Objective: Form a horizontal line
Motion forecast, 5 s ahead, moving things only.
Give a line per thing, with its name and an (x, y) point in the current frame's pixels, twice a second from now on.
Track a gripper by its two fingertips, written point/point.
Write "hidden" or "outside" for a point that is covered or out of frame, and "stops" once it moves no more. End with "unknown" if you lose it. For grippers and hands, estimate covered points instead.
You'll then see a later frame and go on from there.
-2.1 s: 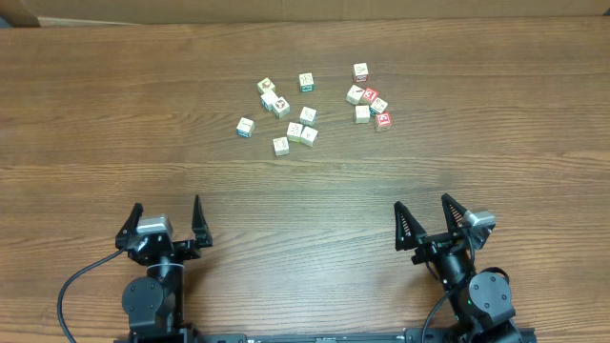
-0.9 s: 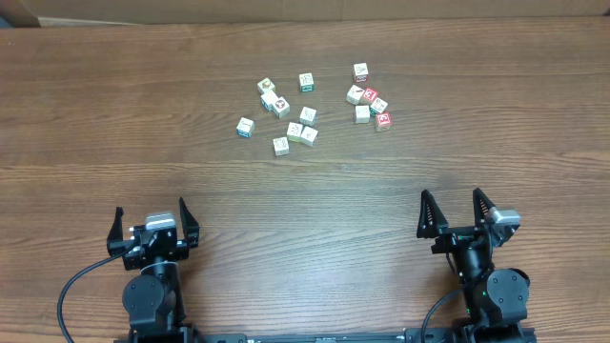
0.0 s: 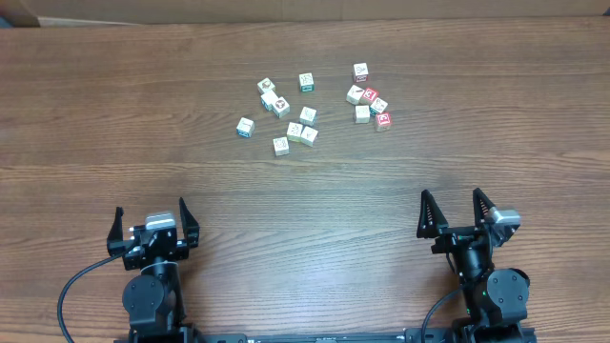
robot's left gripper: (123, 209)/(178, 202) (136, 204)/(190, 202) (182, 199)/(228, 207) (179, 200)/(227, 209) (137, 159)/(191, 149) (149, 116)/(202, 112) (197, 111)/(241, 122) (221, 112)/(256, 127) (229, 107)/(258, 122) (234, 116)/(256, 127) (239, 121)/(253, 128)

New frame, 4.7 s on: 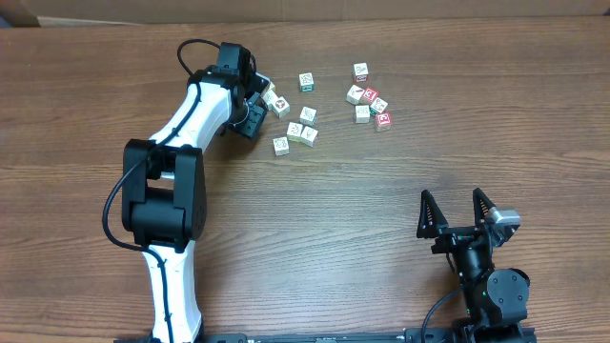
robot's left gripper: (236, 119)/(256, 128) (239, 122)/(251, 128) (240, 125)/(249, 129) (233, 96)/(242, 99) (274, 99)/(283, 102) (280, 106)/(289, 109) (310, 159)/(318, 162) (297, 160)/(305, 161) (298, 154)/(306, 154) (290, 149)/(298, 148) (291, 150)/(299, 149)

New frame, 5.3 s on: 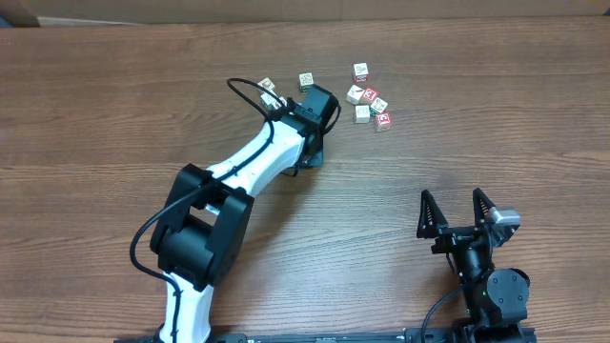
robot's left gripper: (292, 157)/(300, 157) (291, 155)/(300, 155) (291, 156)/(299, 156) (290, 159)/(298, 159) (287, 160)/(301, 159) (283, 160)/(301, 160) (293, 113)/(316, 114) (249, 114)/(275, 113) (259, 139)/(282, 140) (263, 136)/(289, 139) (255, 142)/(296, 148)

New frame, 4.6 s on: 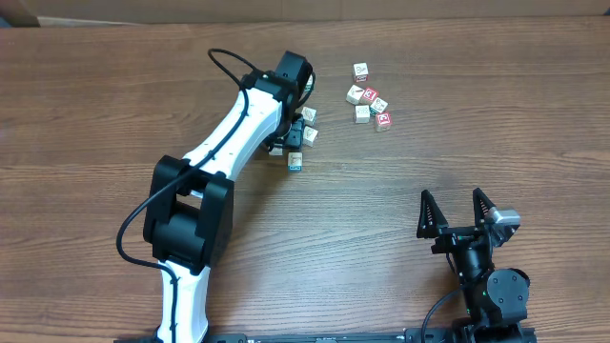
robot's left gripper: (261, 140)/(289, 143) (255, 141)/(296, 146) (267, 106)/(310, 113) (245, 134)/(287, 138) (251, 144)/(286, 147) (256, 144)/(282, 146) (262, 143)/(281, 144) (265, 148)/(279, 149) (267, 148)/(277, 149) (265, 151)/(273, 151) (289, 128)/(299, 129)

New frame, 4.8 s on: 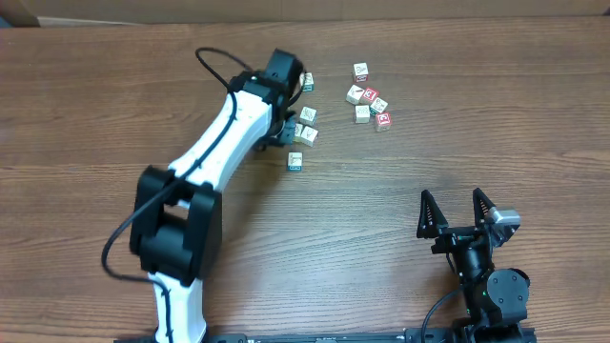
robot's left gripper: (269, 134)/(278, 135) (313, 143)/(324, 144) (314, 158)/(324, 157) (310, 158)/(321, 157) (308, 155)/(321, 154) (309, 154)/(322, 153) (308, 157)/(322, 155) (302, 140)/(342, 137) (337, 137)/(341, 137) (343, 149)/(343, 149) (336, 156)/(336, 156)

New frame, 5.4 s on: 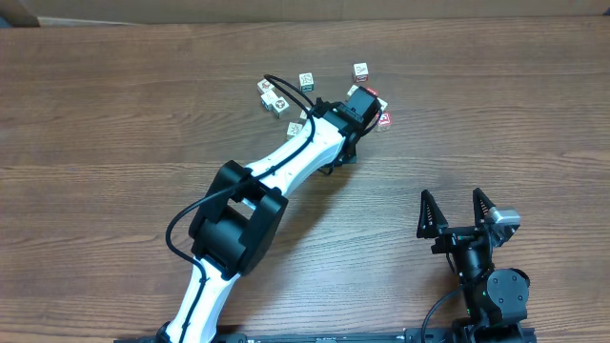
robot's left gripper: (324, 156)/(325, 156) (321, 157)/(321, 157) (320, 159)/(320, 159) (319, 160)/(319, 160) (320, 158)/(320, 158) (328, 108)/(337, 108) (318, 93)/(361, 107) (309, 90)/(347, 105) (302, 102)/(337, 114) (297, 110)/(332, 121) (252, 82)/(303, 95)

